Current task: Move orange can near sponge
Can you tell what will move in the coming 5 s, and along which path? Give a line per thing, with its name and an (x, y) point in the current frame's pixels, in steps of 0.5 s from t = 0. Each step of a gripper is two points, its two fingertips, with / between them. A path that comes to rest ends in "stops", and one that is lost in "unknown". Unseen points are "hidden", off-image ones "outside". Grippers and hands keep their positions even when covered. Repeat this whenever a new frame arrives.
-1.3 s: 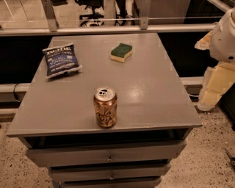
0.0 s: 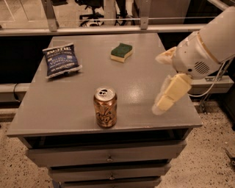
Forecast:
orange soda can: (106, 107) (106, 107) (106, 107) (106, 107) (105, 108) (106, 106) (121, 93) (120, 94) (125, 82) (133, 63) (141, 44)
robot gripper: (156, 111)/(157, 59) (127, 118)/(132, 64) (107, 126)/(114, 70) (99, 131)/(108, 76) (93, 126)/(104, 84) (93, 116)/(104, 89) (109, 100)/(120, 77) (108, 101)/(119, 77) (113, 88)/(124, 66) (121, 68)/(132, 48) (130, 48)/(140, 30)

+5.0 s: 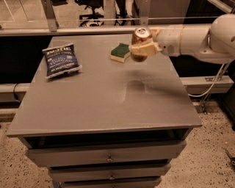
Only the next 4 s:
orange soda can: (141, 44) (144, 37) (145, 41) (139, 46) (135, 47) stops
robot gripper: (130, 48)/(140, 30) (135, 41)/(144, 24) (136, 45)/(144, 30) (130, 47)/(139, 35) (126, 48)/(135, 36) (123, 51)/(134, 36) (120, 59)/(134, 34) (126, 60)/(144, 34) (146, 64)/(164, 30)

